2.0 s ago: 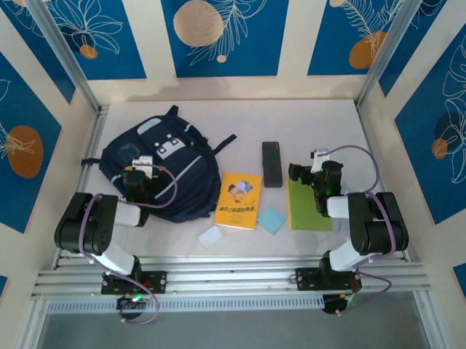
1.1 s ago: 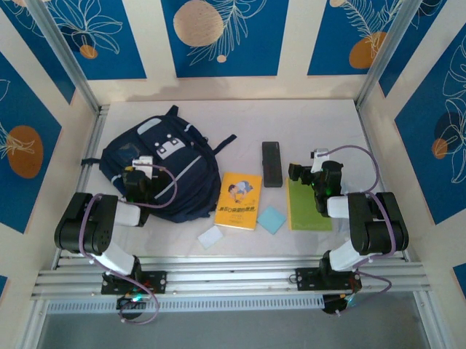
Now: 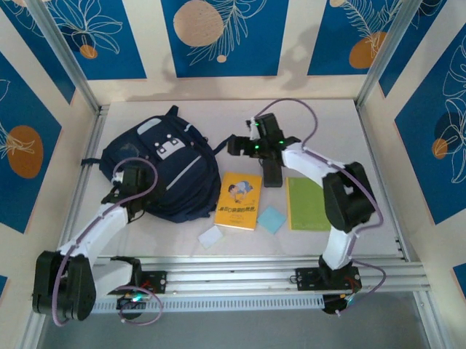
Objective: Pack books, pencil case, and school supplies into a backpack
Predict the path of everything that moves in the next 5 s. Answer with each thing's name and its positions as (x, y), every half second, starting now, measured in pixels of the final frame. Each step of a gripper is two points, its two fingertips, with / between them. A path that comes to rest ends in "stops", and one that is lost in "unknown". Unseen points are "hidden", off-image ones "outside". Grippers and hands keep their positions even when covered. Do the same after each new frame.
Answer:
navy backpack: (163, 168) (165, 166) (180, 157) (197, 160) (207, 166) (209, 168) (210, 164) (210, 163) (213, 159) (215, 144) (208, 137)
left gripper: (160, 184)/(161, 194) (165, 192)/(163, 198) (172, 178)/(170, 182) (175, 164)/(173, 169) (174, 166)/(173, 174) (182, 160)/(181, 164) (189, 129)/(187, 135) (191, 162)/(188, 170) (198, 179)/(195, 184) (201, 151)/(198, 157) (208, 149)/(205, 157)
right gripper: (228, 145)/(232, 151) (206, 165)/(212, 168) (214, 160)/(217, 163) (233, 161)/(236, 164) (245, 169)/(248, 171) (239, 178)/(242, 181) (232, 173)/(239, 178) (260, 151)/(273, 161) (255, 151)/(260, 155) (250, 147)/(253, 151) (238, 146)/(241, 149)

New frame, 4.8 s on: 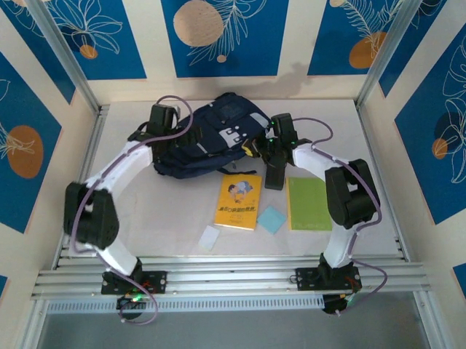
navy backpack: (211, 138) (203, 135) (201, 135) (200, 135) (205, 135) (204, 140) (206, 143) (210, 144) (209, 145) (204, 147) (211, 146)
left gripper: (202, 134)/(199, 143) (218, 172)/(216, 177) (224, 167)/(222, 172) (228, 164)/(226, 168) (208, 176)/(206, 182) (212, 178)/(210, 183) (220, 180)/(218, 184) (210, 182)/(208, 185) (201, 184)/(199, 187) (216, 183)/(215, 186) (239, 178)/(238, 181)
right gripper: (242, 146)/(245, 150) (232, 145)/(235, 149) (231, 145)/(234, 149) (229, 145)/(232, 148) (238, 146)/(241, 150) (241, 137)/(251, 156) (230, 154)/(238, 167) (228, 159)/(232, 164) (232, 146)/(238, 152) (235, 140)/(245, 155) (238, 156)/(249, 177)

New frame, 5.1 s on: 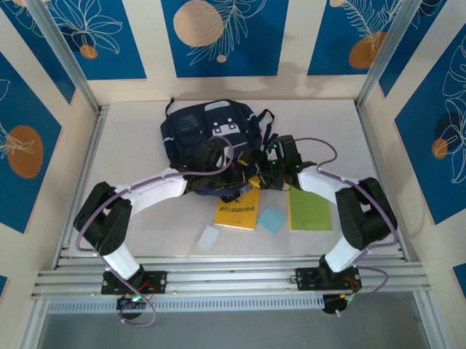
navy backpack: (213, 145) (209, 145) (208, 146) (209, 144) (209, 142) (208, 140) (204, 140) (197, 141) (192, 143) stops
left gripper: (244, 177)/(242, 180) (216, 180)/(214, 182) (193, 180)/(191, 183) (176, 173)/(175, 176) (169, 165)/(167, 168) (166, 160)/(165, 163) (162, 158)/(160, 161) (156, 157)/(154, 160) (158, 159)/(156, 164) (199, 187)/(197, 193) (222, 204)/(219, 208)
right gripper: (238, 159)/(250, 181) (236, 165)/(242, 172) (239, 167)/(242, 169) (241, 163)/(244, 166) (241, 159)/(244, 162) (242, 155)/(245, 159) (239, 154)/(242, 158) (232, 154)/(236, 158) (231, 155)/(237, 159) (247, 181)/(256, 187) (252, 196)/(258, 202)

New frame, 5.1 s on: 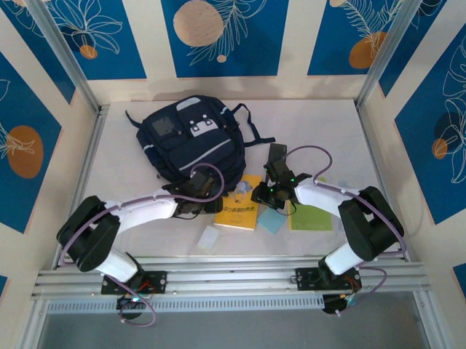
yellow book: (238, 201) (234, 200) (234, 200) (247, 195) (242, 176) (227, 174) (228, 179) (229, 175) (224, 155) (222, 149) (219, 148)
green notebook: (309, 204) (309, 204) (309, 204) (316, 204) stops
black pencil case: (275, 167) (275, 167) (275, 167) (283, 167) stops
light blue sticky note pad: (272, 220) (272, 220) (272, 220) (279, 219) stops
left gripper: (223, 204)/(220, 209) (226, 206)/(222, 209) (226, 206)/(223, 209) (239, 186)/(234, 193) (234, 171)/(231, 182) (212, 163)/(212, 176) (214, 172)/(212, 181) (219, 171)/(216, 176) (215, 157)/(214, 161) (213, 156)/(212, 159) (210, 158)/(209, 161)
right gripper: (251, 196)/(257, 202) (248, 195)/(252, 200) (248, 196)/(252, 200) (257, 181)/(259, 185) (259, 164)/(261, 169) (243, 161)/(244, 167) (248, 171)/(248, 179) (247, 173)/(249, 182) (243, 176)/(254, 192) (233, 170)/(241, 189) (229, 164)/(233, 175)

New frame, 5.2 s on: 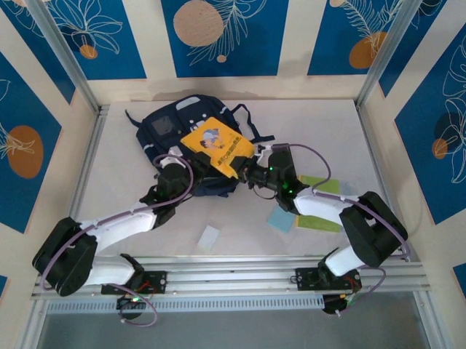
yellow book: (218, 147) (263, 139) (275, 147) (287, 147) (288, 151) (283, 156) (263, 155) (228, 149) hidden hidden hidden
left gripper: (208, 157)/(207, 161) (221, 150)/(218, 157) (234, 157)/(229, 163) (226, 158)/(223, 162) (222, 149)/(219, 152) (218, 133)/(216, 137) (217, 123)/(215, 127) (218, 123)/(217, 127) (219, 124)/(217, 128) (214, 132)/(212, 137) (209, 139)/(207, 146)
right gripper: (231, 164)/(234, 168) (269, 153)/(272, 157) (282, 161)/(285, 165) (292, 163)/(295, 167) (293, 166)/(296, 171) (289, 171)/(292, 175) (270, 170)/(273, 174) (231, 161)/(234, 165) (220, 153)/(225, 160) (256, 161)/(262, 170) (291, 168)/(300, 179)

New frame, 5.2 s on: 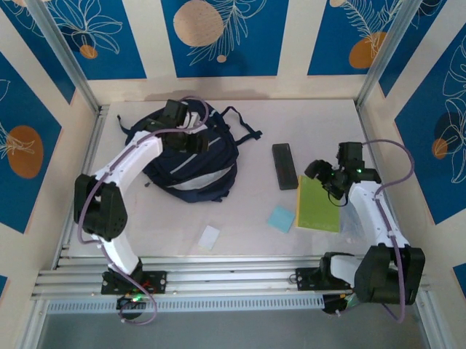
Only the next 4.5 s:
green notebook: (318, 204) (318, 204) (295, 195) (290, 193) (286, 193) stops
black pencil case: (285, 167) (285, 167) (269, 161) (266, 160) stops
light blue sticky note pad: (281, 219) (281, 219) (259, 215) (254, 214) (249, 213) stops
left gripper: (208, 142)/(205, 149) (236, 177)/(232, 182) (243, 175)/(239, 181) (263, 185)/(260, 190) (277, 194)/(273, 198) stops
right gripper: (305, 171)/(315, 183) (317, 190)/(337, 212) (292, 186)/(312, 206) (295, 188)/(314, 206) (291, 191)/(307, 207) (289, 189)/(303, 203) (287, 185)/(300, 199) (286, 182)/(297, 195) (284, 181)/(294, 191) (282, 179)/(290, 188)

